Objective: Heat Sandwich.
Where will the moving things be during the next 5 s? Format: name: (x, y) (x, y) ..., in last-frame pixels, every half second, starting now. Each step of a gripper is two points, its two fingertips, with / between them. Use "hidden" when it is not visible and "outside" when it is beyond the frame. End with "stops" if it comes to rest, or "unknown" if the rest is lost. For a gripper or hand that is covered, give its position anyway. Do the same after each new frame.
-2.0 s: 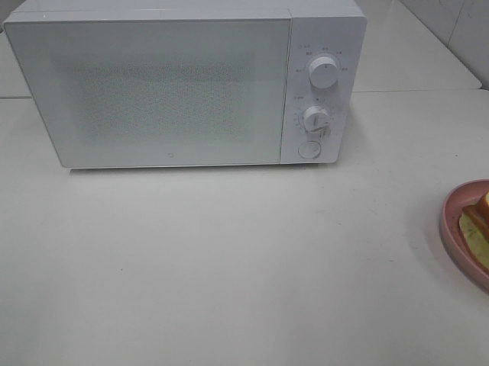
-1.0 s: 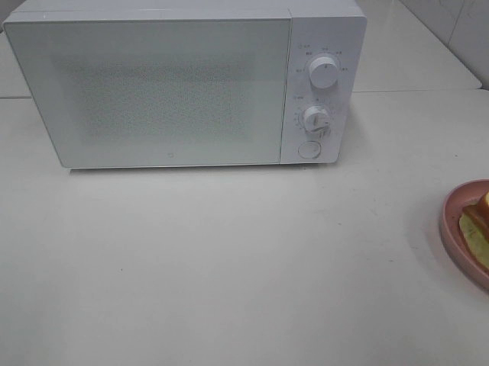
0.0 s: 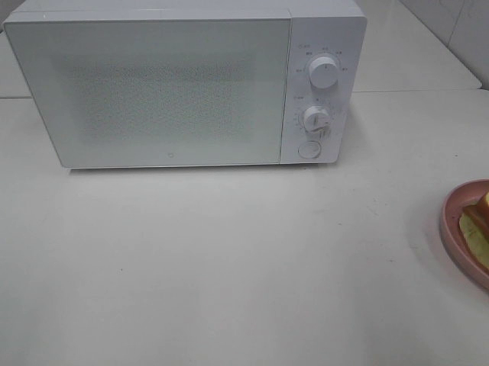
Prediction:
black robot gripper: outside outside (447, 103)/(448, 84) (386, 131)/(386, 101) (346, 157)/(353, 122) (330, 186)/(338, 150) (321, 194)/(330, 162) (339, 147)/(347, 164) (353, 146)/(353, 187) (351, 169)/(351, 176) (332, 175)/(332, 181)

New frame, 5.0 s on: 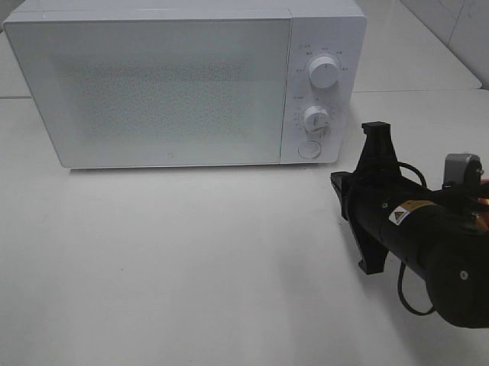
white microwave door: (157, 93) (157, 93) (157, 93) (157, 93) (157, 93) (157, 93) (136, 137) (92, 168) (81, 172) stops
black robot gripper: (332, 175)/(332, 181) (323, 165)/(323, 172) (314, 156)/(314, 162) (306, 148)/(306, 154) (306, 147)/(306, 153) (305, 146)/(305, 152) (304, 145)/(304, 150) (304, 145)/(304, 150) (304, 145)/(304, 150) (305, 146)/(305, 151) (312, 157)/(312, 162)

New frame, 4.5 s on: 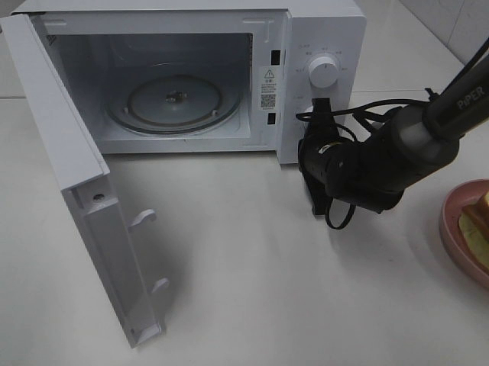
black robot gripper: (305, 146)/(305, 151) (312, 157)/(312, 162) (320, 169)/(319, 174) (339, 176)/(339, 175) (366, 179)/(369, 171) (393, 182)/(398, 166) (409, 203)/(429, 188) (423, 222)/(454, 207) (439, 230)/(470, 210) (426, 259)/(466, 229) (417, 278)/(469, 241)

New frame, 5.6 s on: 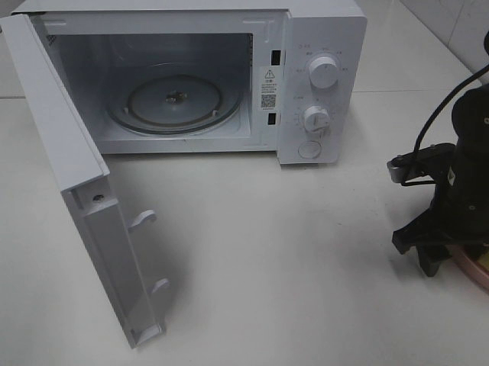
pink plate with sandwich: (480, 233) (481, 233) (483, 231) (484, 229) (485, 224) (486, 205) (480, 197) (453, 186) (426, 176) (395, 168) (351, 172)
black robot gripper: (430, 276)/(465, 247) (456, 264)/(464, 253) (459, 265)/(466, 254) (461, 267)/(469, 254) (463, 265)/(471, 251) (463, 249)/(471, 236) (453, 244)/(462, 231) (436, 243)/(443, 228) (419, 242)/(424, 225) (402, 242)/(405, 224) (388, 249)/(388, 228)

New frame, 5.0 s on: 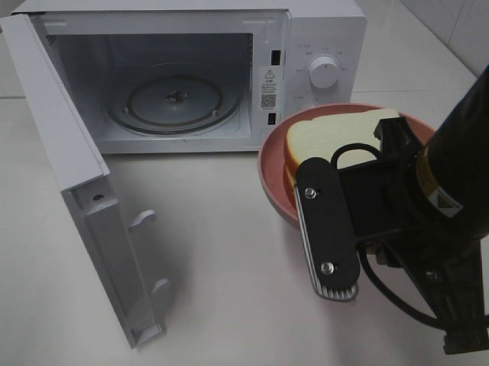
pink plate with sandwich: (351, 172) (334, 174) (317, 176) (297, 183) (292, 167) (275, 175) (235, 160) (205, 140) (190, 134) (176, 127) (170, 119)
black robot gripper: (388, 249)/(388, 228) (380, 241)/(379, 221) (373, 233)/(369, 214) (362, 228)/(357, 210) (363, 208)/(358, 191) (347, 215)/(342, 198) (303, 198)/(299, 182) (264, 176)/(260, 162) (245, 167)/(242, 153) (226, 158)/(223, 145) (216, 149)/(213, 136)

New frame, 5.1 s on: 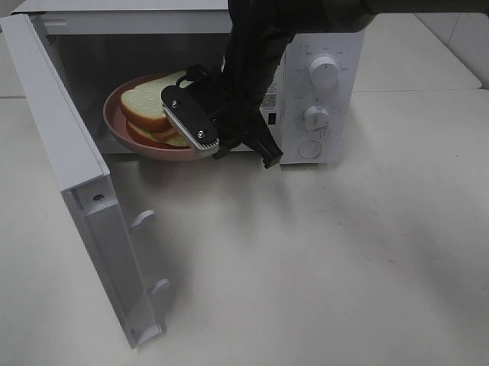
pink plate with sandwich: (170, 117) (170, 108) (177, 101) (175, 94) stops
black robot gripper: (215, 147)/(212, 134) (205, 138)/(203, 125) (201, 130)/(199, 118) (193, 123)/(192, 112) (189, 123)/(189, 112) (188, 125)/(187, 110) (188, 128)/(185, 105) (188, 131)/(185, 97) (191, 133)/(188, 92) (198, 137)/(195, 91) (203, 135)/(200, 84)

